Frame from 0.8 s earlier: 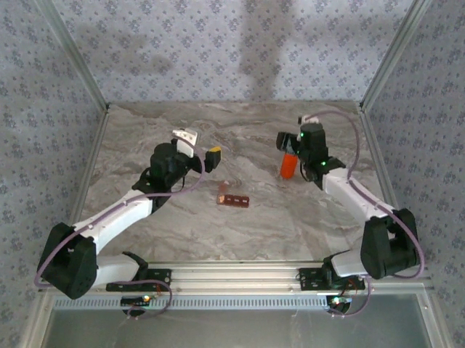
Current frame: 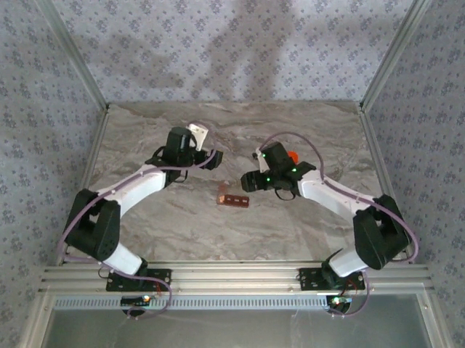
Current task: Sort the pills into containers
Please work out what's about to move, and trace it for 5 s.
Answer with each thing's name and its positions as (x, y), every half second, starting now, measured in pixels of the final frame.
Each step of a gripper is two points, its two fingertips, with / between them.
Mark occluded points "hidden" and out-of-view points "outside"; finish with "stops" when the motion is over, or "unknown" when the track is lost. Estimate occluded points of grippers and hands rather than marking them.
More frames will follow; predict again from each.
robot's left gripper: (198, 145)/(219, 153) (216, 157)/(216, 157) (221, 167)/(221, 167) (222, 177)/(222, 177) (225, 182)/(225, 182) (223, 192)/(223, 192) (221, 199)/(221, 199) (218, 204)/(218, 204) (220, 204)/(220, 204) (218, 181)/(223, 184) (171, 140)/(197, 146)
robot's right gripper: (244, 183)/(261, 180) (238, 200)/(254, 195) (237, 200)/(253, 195) (237, 199)/(252, 194) (236, 199)/(251, 194) (235, 198)/(250, 194) (235, 197)/(250, 194) (234, 196)/(249, 193) (233, 195)/(247, 192) (236, 191)/(250, 188) (254, 143)/(277, 144)

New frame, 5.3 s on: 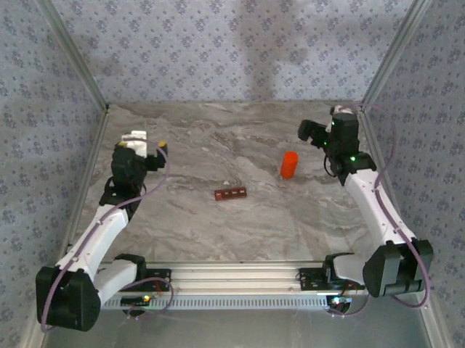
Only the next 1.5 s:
robot's left gripper: (132, 142)/(160, 143) (134, 176)/(159, 176) (136, 167)/(160, 166) (135, 165)/(158, 164)
robot's right gripper: (306, 125)/(331, 133) (325, 164)/(350, 172) (315, 169)/(340, 173) (313, 165)/(338, 168)

